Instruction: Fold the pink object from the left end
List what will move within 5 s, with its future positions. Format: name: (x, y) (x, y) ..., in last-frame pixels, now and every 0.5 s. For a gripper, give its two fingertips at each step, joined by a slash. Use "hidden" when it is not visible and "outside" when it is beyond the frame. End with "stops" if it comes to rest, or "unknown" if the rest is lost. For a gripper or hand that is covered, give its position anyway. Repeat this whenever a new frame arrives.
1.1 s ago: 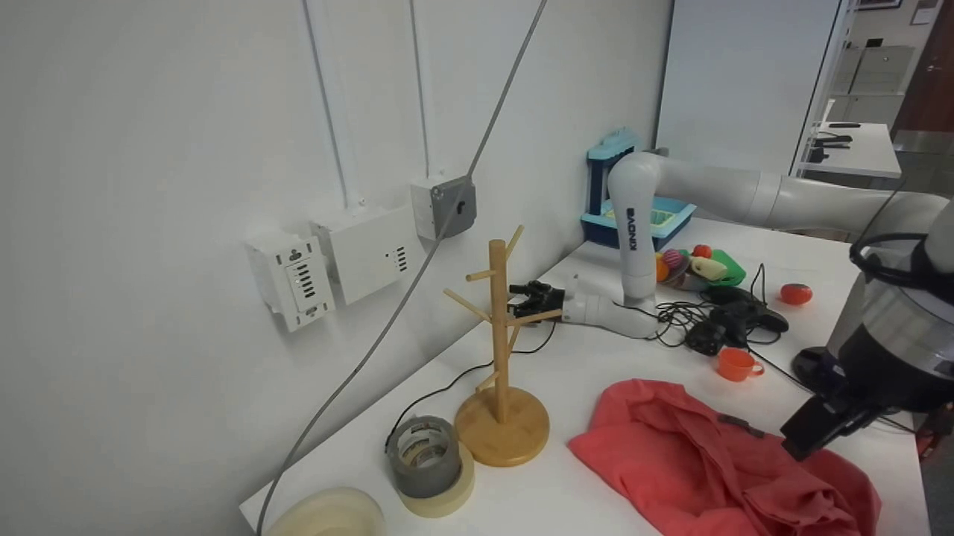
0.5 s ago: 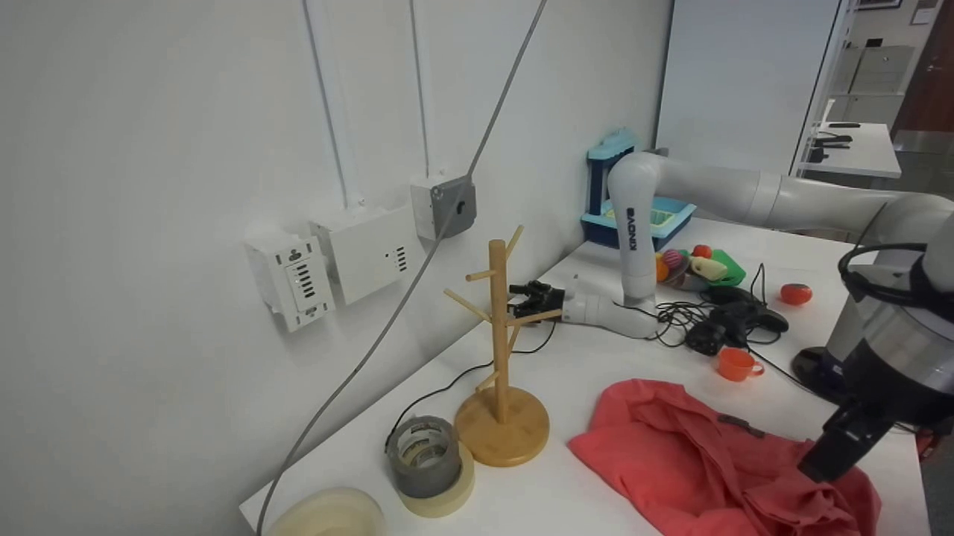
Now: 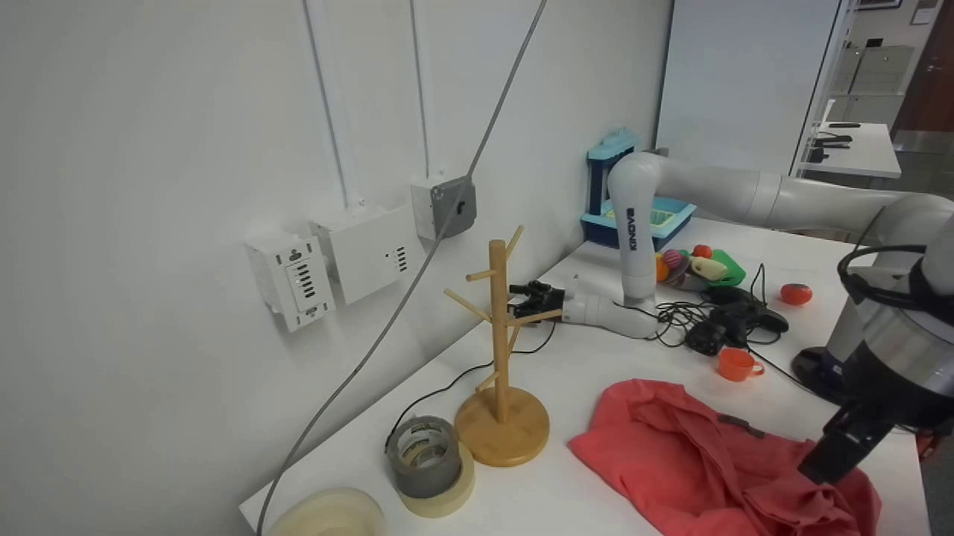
gripper: (847, 427)/(810, 474) (854, 443)/(821, 496) (848, 454)/(830, 517) (831, 457)/(821, 520) (832, 460)/(823, 525) (805, 468)/(796, 533) (783, 464)/(772, 511) (778, 479)/(775, 492) (805, 434)/(804, 436) (861, 433)/(851, 448) (871, 421)/(841, 465)

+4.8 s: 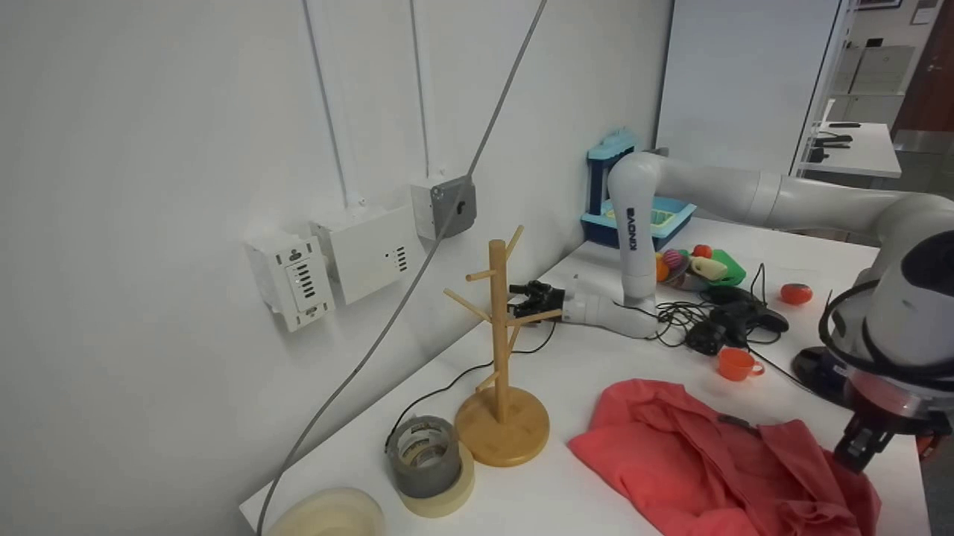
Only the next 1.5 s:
gripper: (873, 427)/(850, 460) (864, 417)/(834, 472) (846, 388)/(825, 448) (876, 390)/(864, 458)

